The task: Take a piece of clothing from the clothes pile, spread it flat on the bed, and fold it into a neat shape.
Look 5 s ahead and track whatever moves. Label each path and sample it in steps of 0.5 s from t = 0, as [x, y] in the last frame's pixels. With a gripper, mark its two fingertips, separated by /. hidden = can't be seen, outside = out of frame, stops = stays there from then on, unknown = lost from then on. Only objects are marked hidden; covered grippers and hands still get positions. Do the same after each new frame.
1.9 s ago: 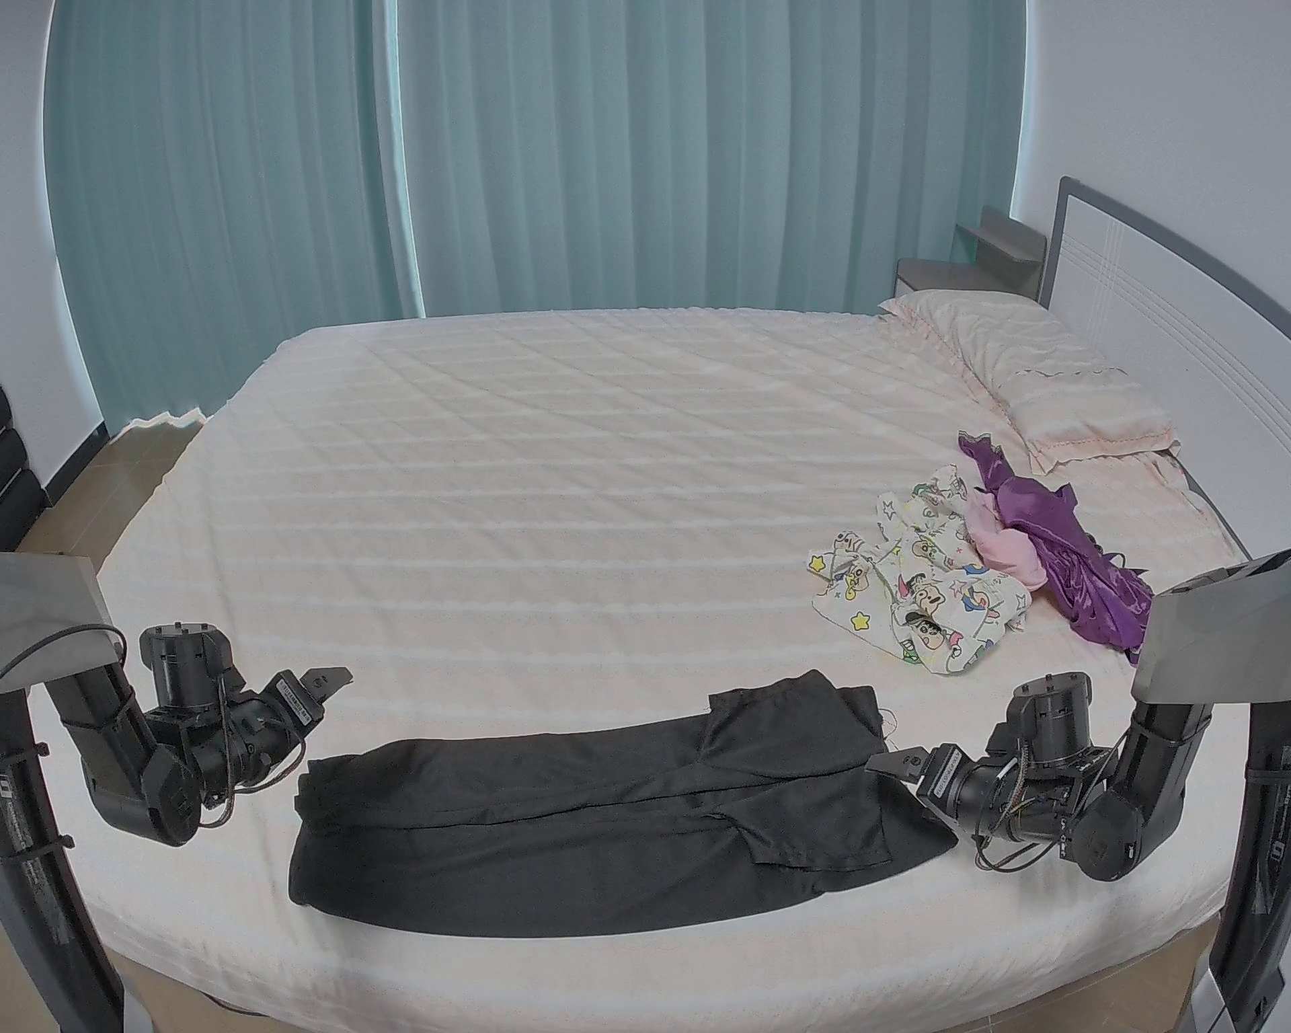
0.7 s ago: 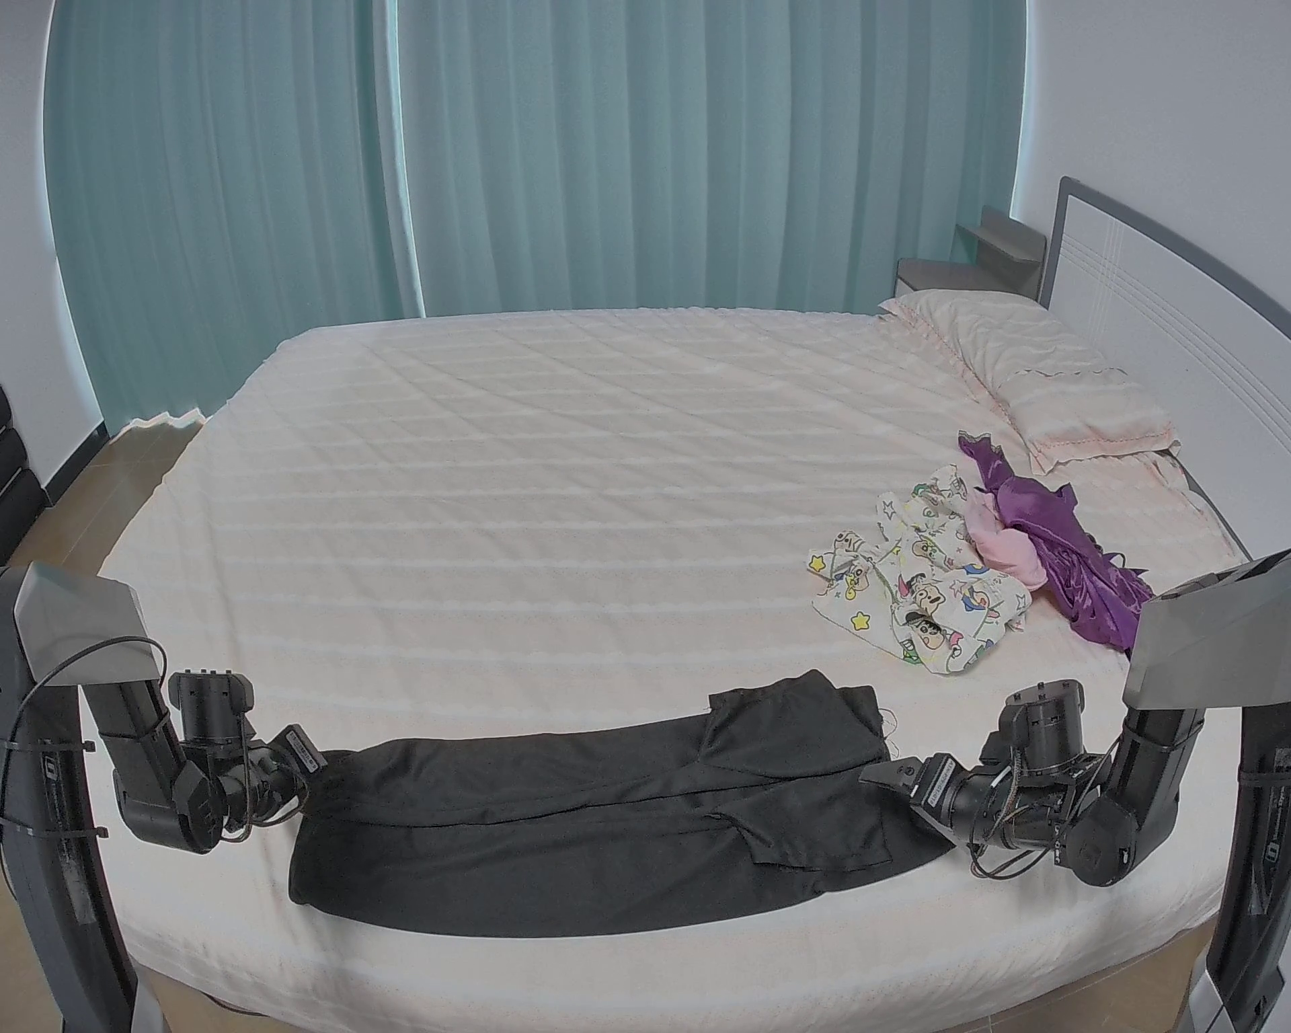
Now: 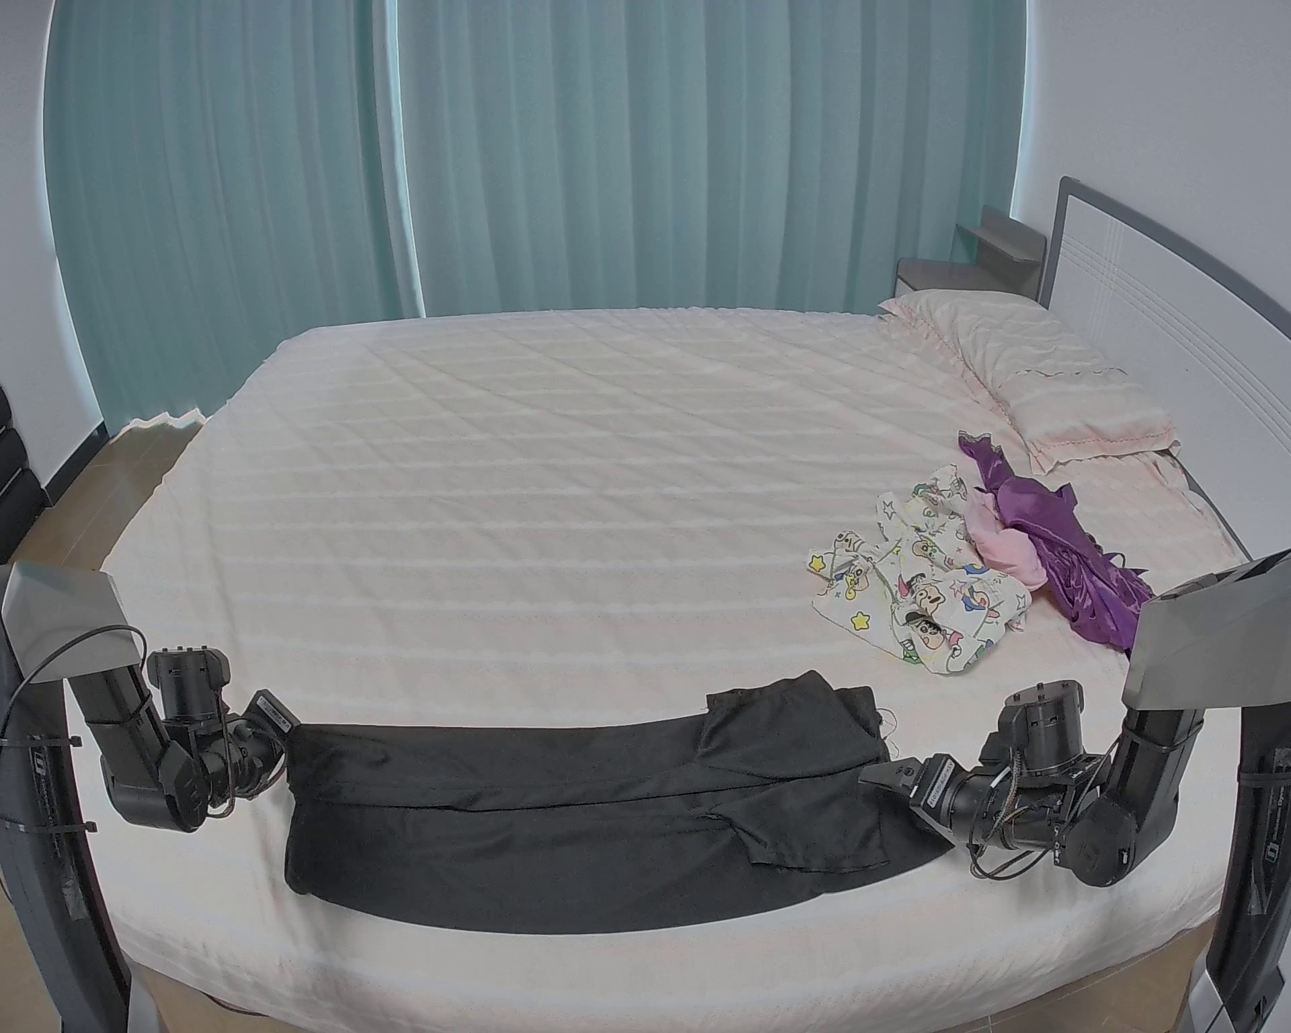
robot's left gripper: [292, 731]/[294, 728] [272, 756]/[309, 699] [328, 747]/[365, 680] [328, 774]/[386, 727] [293, 767]/[338, 711] [298, 740]/[321, 669] [307, 745]/[331, 675] stops
robot's right gripper: [866, 773]/[920, 819] [866, 773]/[920, 818] [866, 772]/[920, 818] [864, 775]/[919, 820] [878, 755]/[932, 802] [837, 697]/[901, 734] [789, 703]/[860, 720] [838, 726]/[844, 728] [861, 757]/[865, 757] [800, 704]/[875, 718] [692, 705]/[772, 725]

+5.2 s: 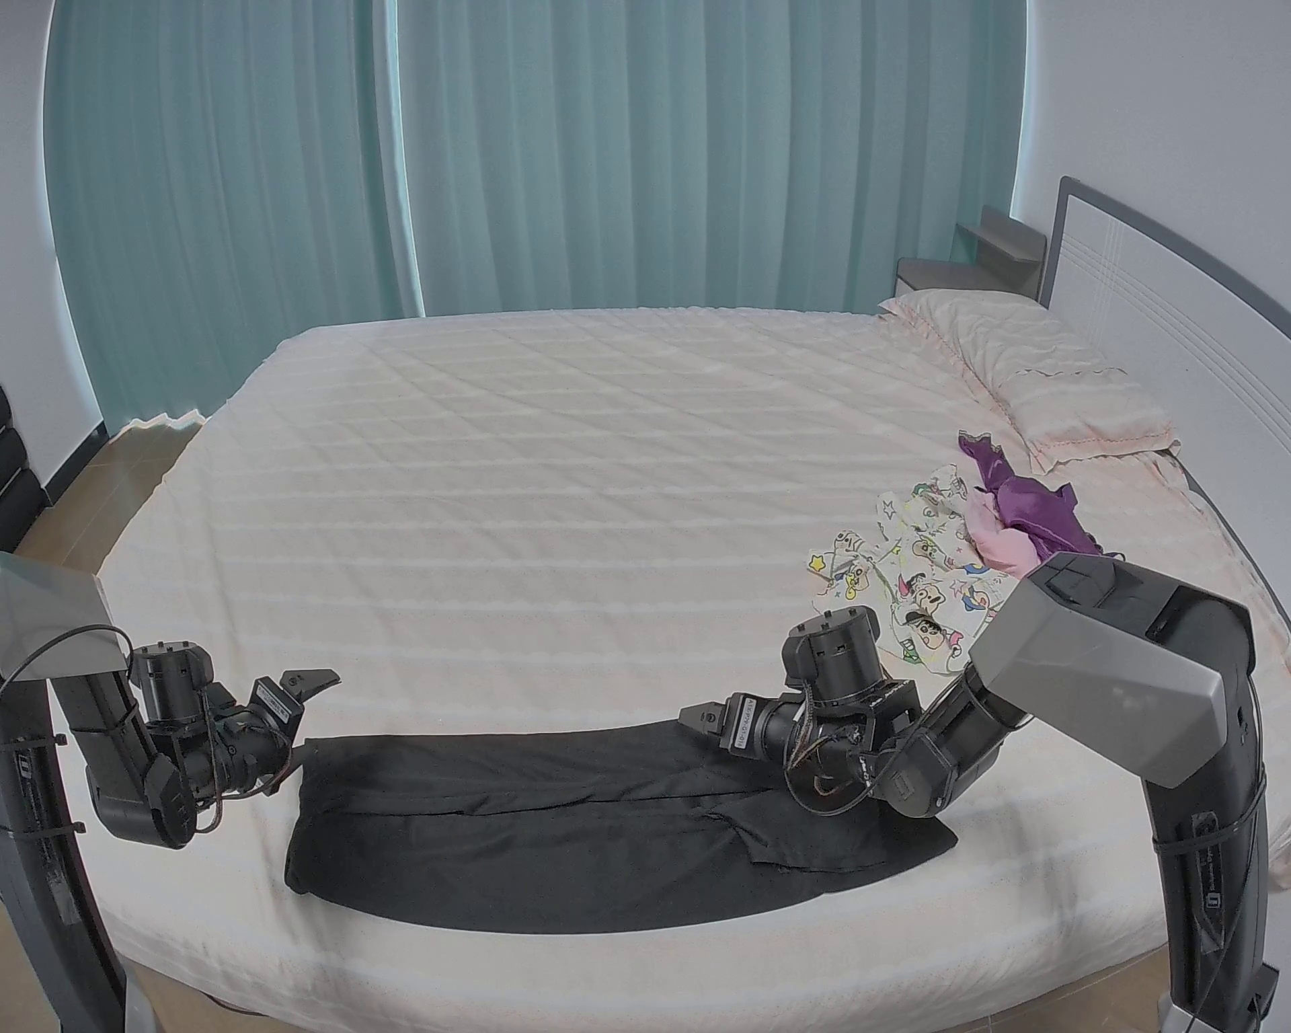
black garment: [619, 815] [619, 787] [630, 784] [684, 794] [694, 820] [696, 830] stops
robot's right gripper: [688, 711]/[767, 731] [705, 698]/[783, 720] [705, 690]/[782, 713] [708, 678]/[785, 702] [708, 696]/[785, 718] [707, 743]/[787, 757] [701, 761]/[784, 770] [706, 695]/[786, 711] [791, 693]/[867, 714] [767, 740]/[844, 756] [729, 694]/[804, 713]

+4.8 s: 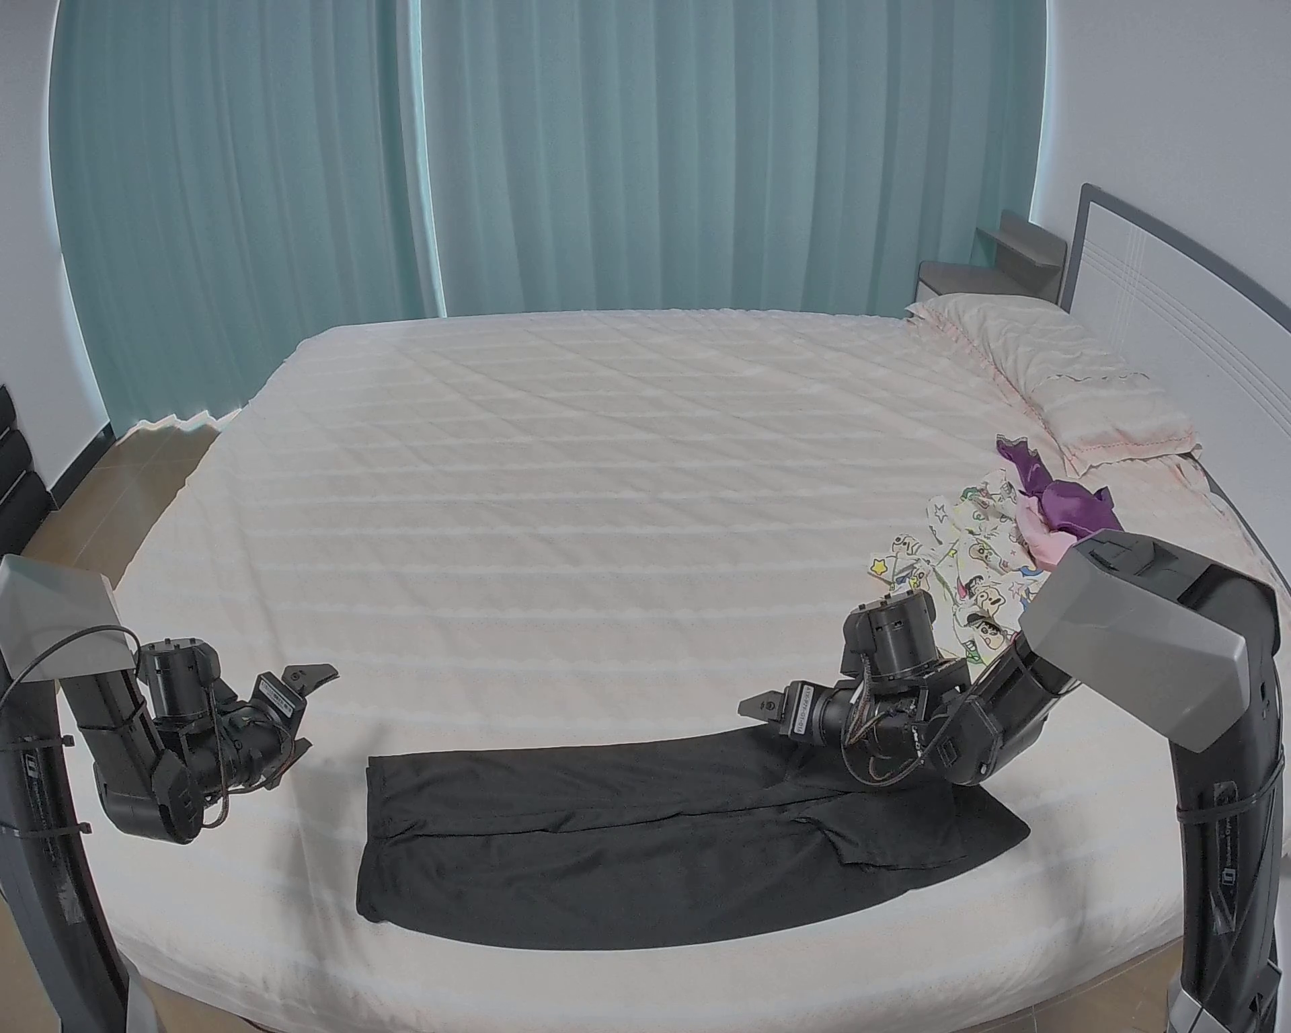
black garment: [696, 831] [696, 831] [696, 831] [696, 831] [696, 831] [696, 831] [696, 831] [696, 831] [694, 825] [687, 804] [686, 799]
robot's left gripper: [307, 741]/[333, 672] [308, 741]/[335, 673] [308, 740]/[335, 672] [308, 741]/[335, 673] [308, 741]/[335, 673] [308, 741]/[335, 673] [308, 745]/[335, 677] [312, 744]/[340, 675] [318, 803]/[351, 733] [332, 852]/[389, 802] [354, 885]/[423, 847]
robot's right gripper: [745, 704]/[821, 723] [752, 663]/[825, 687] [847, 691]/[917, 714] [868, 701]/[936, 723] [915, 721]/[919, 722] [917, 724]/[926, 727] [902, 704]/[967, 732] [946, 726]/[1002, 775] [952, 737]/[998, 796] [949, 760]/[993, 816] [951, 754]/[994, 810]

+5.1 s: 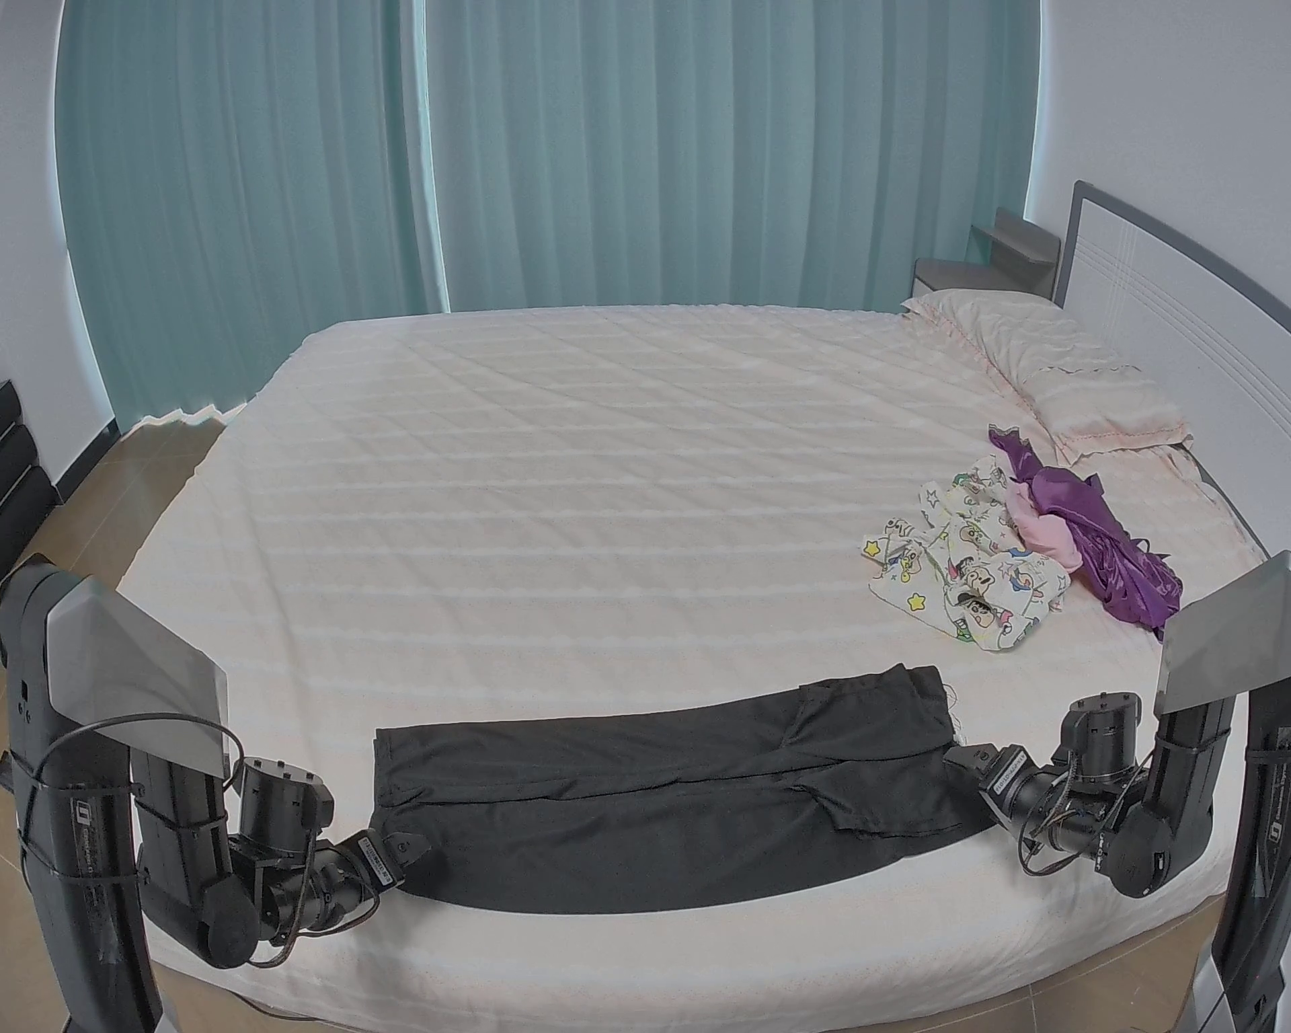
robot's left gripper: [353, 883]/[423, 844] [373, 865]/[377, 864] [343, 881]/[397, 861] [344, 820]/[414, 782] [350, 791]/[420, 771] [359, 792]/[429, 778] [375, 793]/[444, 784] [381, 794]/[449, 784] [380, 783]/[450, 774] [379, 791]/[449, 781] [376, 796]/[448, 793]

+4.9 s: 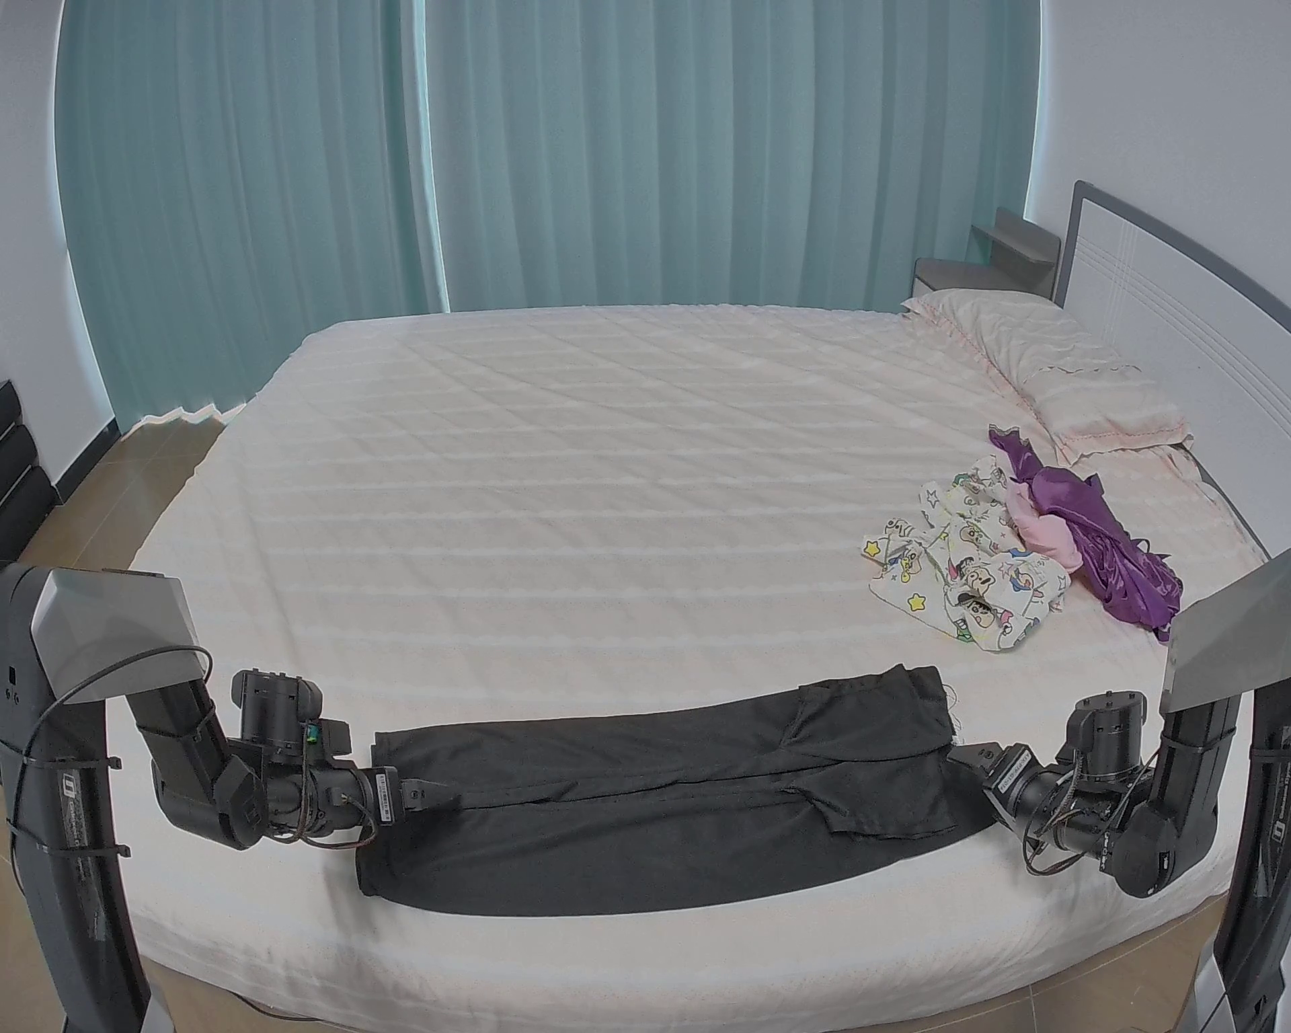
black garment: [682, 799] [683, 799] [680, 800] [662, 801] [629, 800] [608, 799] [642, 797] [643, 798] [601, 801] [543, 803] [508, 806]
robot's left gripper: [376, 797]/[446, 792] [396, 795]/[469, 793] [417, 797]/[423, 797] [376, 793]/[382, 792] [304, 758]/[309, 757] [321, 738]/[326, 735] [428, 752]/[436, 749] [502, 739]/[510, 736] [531, 734]/[539, 730] [567, 741]/[575, 738] [556, 750]/[618, 723]

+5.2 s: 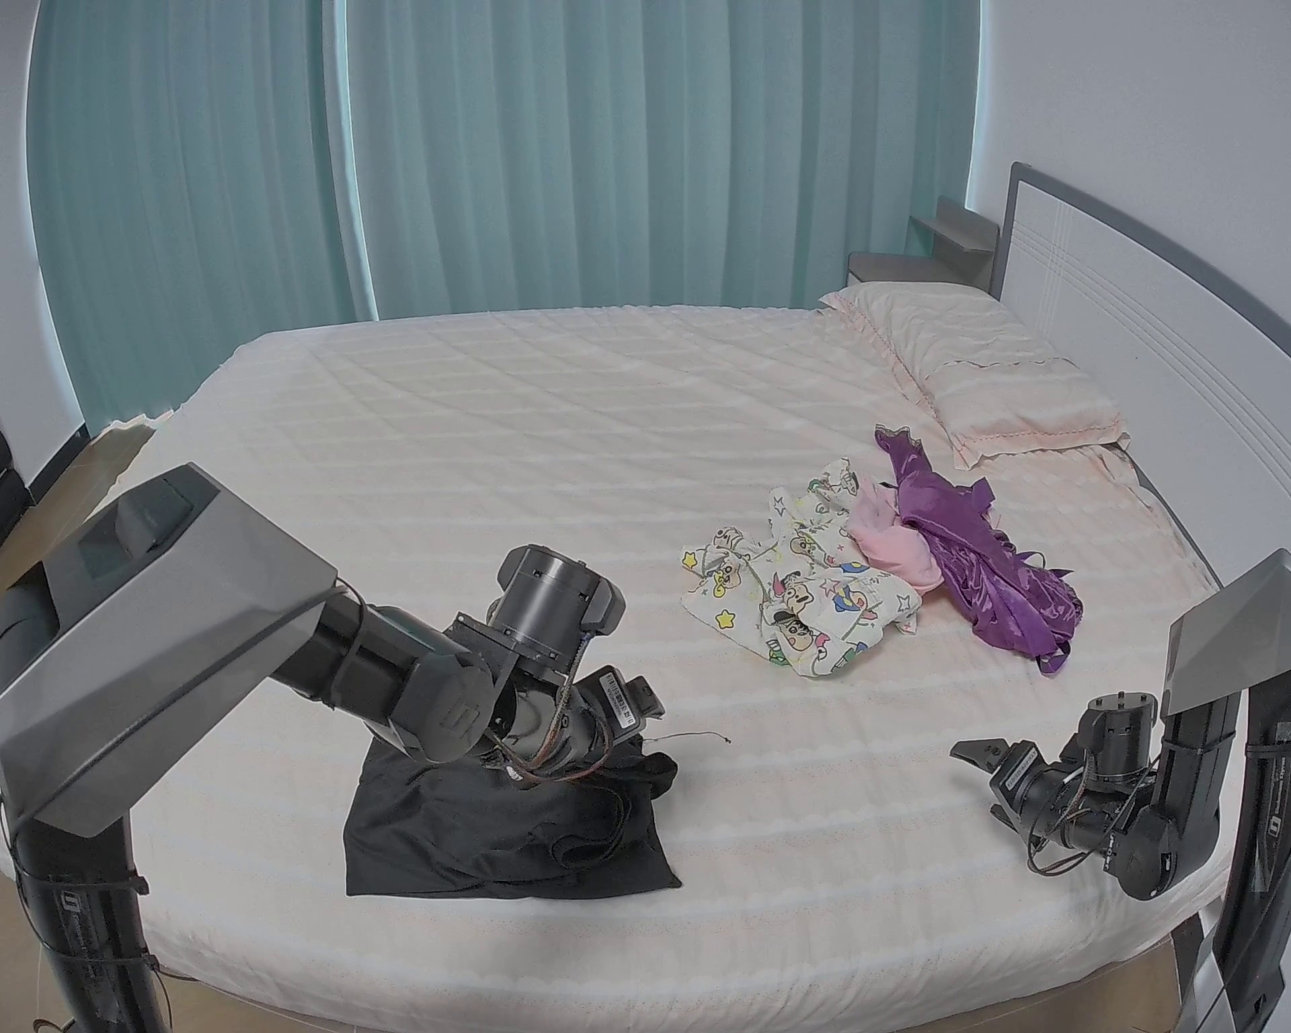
black garment: [508, 807] [508, 807] [519, 789] [533, 775] [613, 779] [704, 781] [710, 788] [716, 795] stops
robot's left gripper: [558, 761]/[653, 712] [517, 794]/[608, 733] [480, 832]/[550, 754] [442, 802]/[490, 714] [426, 793]/[466, 707] stops
robot's right gripper: [957, 748]/[994, 806] [957, 750]/[994, 808] [954, 752]/[992, 809] [946, 754]/[985, 811] [921, 727]/[962, 786] [807, 692]/[863, 749] [745, 690]/[805, 743] [752, 690]/[808, 735] [817, 701]/[820, 704] [845, 694]/[850, 699] [853, 672]/[905, 727]

